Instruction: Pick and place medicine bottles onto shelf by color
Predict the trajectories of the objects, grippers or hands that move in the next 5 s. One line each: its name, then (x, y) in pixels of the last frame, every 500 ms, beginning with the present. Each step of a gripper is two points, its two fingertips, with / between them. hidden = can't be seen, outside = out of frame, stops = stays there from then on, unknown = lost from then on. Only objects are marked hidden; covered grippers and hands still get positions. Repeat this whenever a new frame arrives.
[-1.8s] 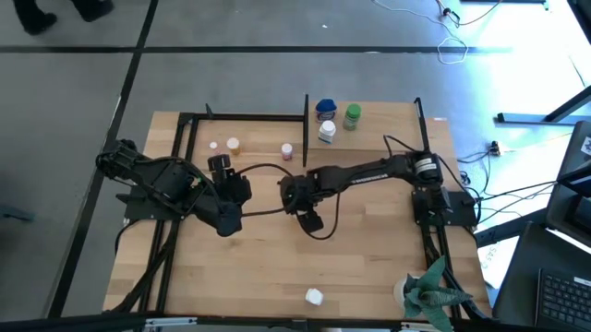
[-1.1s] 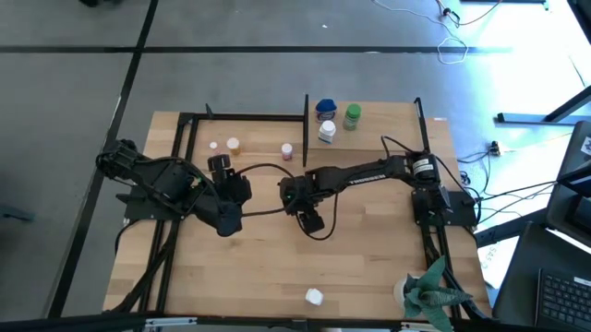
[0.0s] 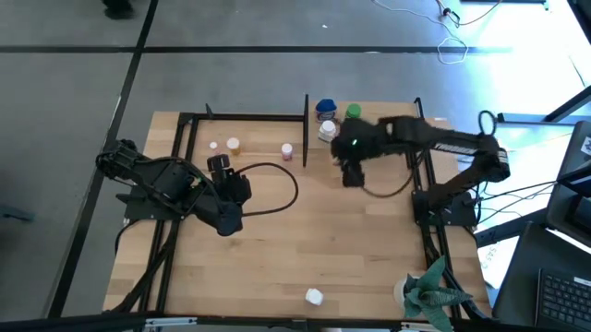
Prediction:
robot's left gripper: (245, 184)/(248, 199) (245, 184)/(248, 199) (248, 167)/(254, 182) stops
robot's right gripper: (334, 164)/(335, 150) (348, 138)/(352, 125) (353, 141)/(356, 130) (349, 143)/(352, 132) (348, 143)/(352, 132) (348, 142)/(351, 130) (347, 142)/(351, 130) (346, 141)/(350, 128) (346, 141)/(350, 128) (348, 138)/(352, 125) (348, 135)/(353, 122)

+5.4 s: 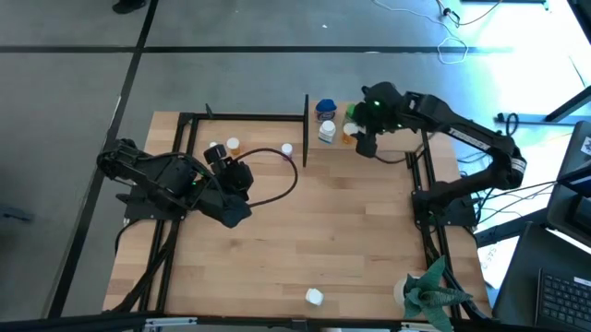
robot's left gripper: (247, 170)/(253, 184) (238, 153)/(247, 164) (228, 130)/(238, 139) (227, 136)/(237, 142) (234, 140)/(243, 146) (229, 140)/(238, 146) stops
robot's right gripper: (351, 135)/(355, 121) (347, 157)/(347, 140) (349, 189)/(345, 170) (349, 196)/(344, 177) (349, 196)/(344, 177) (345, 180)/(345, 161) stops

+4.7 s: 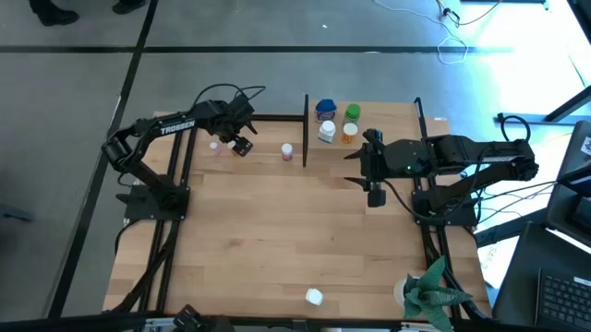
orange pill bottle with white cap: (234, 147) (234, 147) (234, 147) (234, 147) hidden hidden (272, 174) (272, 176) (273, 180) stops
robot's left gripper: (229, 135)/(241, 146) (229, 139)/(241, 149) (229, 140)/(241, 149) (231, 141)/(238, 147) (236, 145)/(243, 152) (244, 158)/(250, 165) (266, 167)/(271, 177) (271, 168)/(276, 179) (271, 172)/(276, 184) stops
robot's right gripper: (344, 178)/(344, 159) (344, 178)/(344, 159) (344, 178)/(344, 159) (344, 178)/(344, 159) (344, 178)/(344, 159) (344, 178)/(344, 159) (344, 178)/(344, 160) (338, 184)/(338, 165) (302, 195)/(301, 177) (283, 194)/(283, 177) (282, 190)/(282, 174)

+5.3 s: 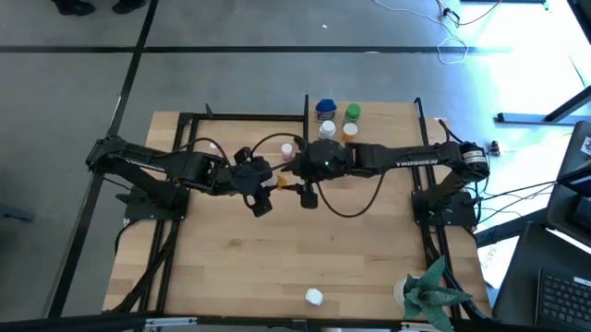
orange pill bottle with white cap: (275, 181) (276, 182) (276, 182) (276, 182) (277, 182) (277, 182) (285, 175) (312, 155) (346, 131) (365, 125) (378, 123)
robot's left gripper: (273, 174)/(278, 186) (274, 174)/(278, 186) (275, 174)/(279, 186) (275, 174)/(280, 186) (276, 176)/(280, 189) (276, 175)/(279, 191) (270, 168)/(273, 185) (265, 171)/(267, 189) stops
robot's right gripper: (282, 187)/(282, 171) (281, 191)/(280, 176) (278, 191)/(277, 175) (278, 189)/(277, 175) (278, 187)/(277, 177) (279, 188)/(278, 177) (285, 182)/(285, 170) (309, 166)/(309, 153) (345, 141)/(348, 129) (362, 130)/(369, 121) (373, 126)/(382, 122)

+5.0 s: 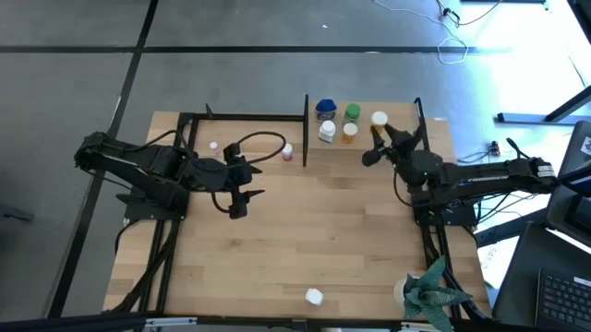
orange pill bottle with white cap: (378, 123) (379, 131) (376, 136) (375, 136) (375, 136) (377, 135) (378, 134) (376, 136) stops
robot's right gripper: (373, 126)/(382, 122) (373, 134)/(383, 131) (371, 139)/(380, 136) (371, 138)/(380, 135) (368, 140)/(379, 136) (371, 136)/(383, 131) (375, 130)/(388, 125) (370, 138)/(382, 132) stops

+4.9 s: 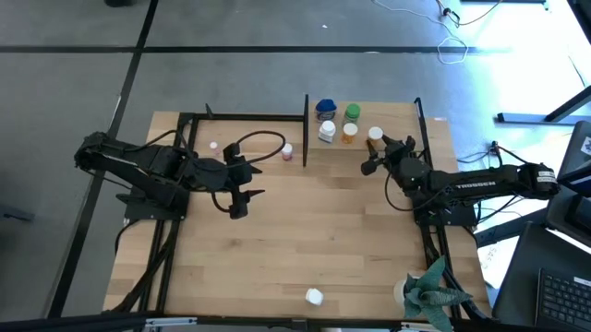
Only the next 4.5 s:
robot's left gripper: (263, 173)/(265, 191) (263, 173)/(265, 191) (263, 173)/(265, 191) (263, 173)/(265, 191) (263, 173)/(265, 191) (263, 173)/(265, 191) (262, 171)/(265, 188) (251, 156)/(258, 169) (230, 142)/(242, 148) (215, 133)/(229, 137)
robot's right gripper: (367, 140)/(380, 134) (367, 140)/(380, 133) (368, 139)/(380, 133) (368, 137)/(381, 131) (370, 133)/(383, 127) (367, 133)/(381, 124) (364, 147)/(378, 133) (359, 170)/(371, 154) (357, 195)/(365, 178) (358, 220)/(362, 201)

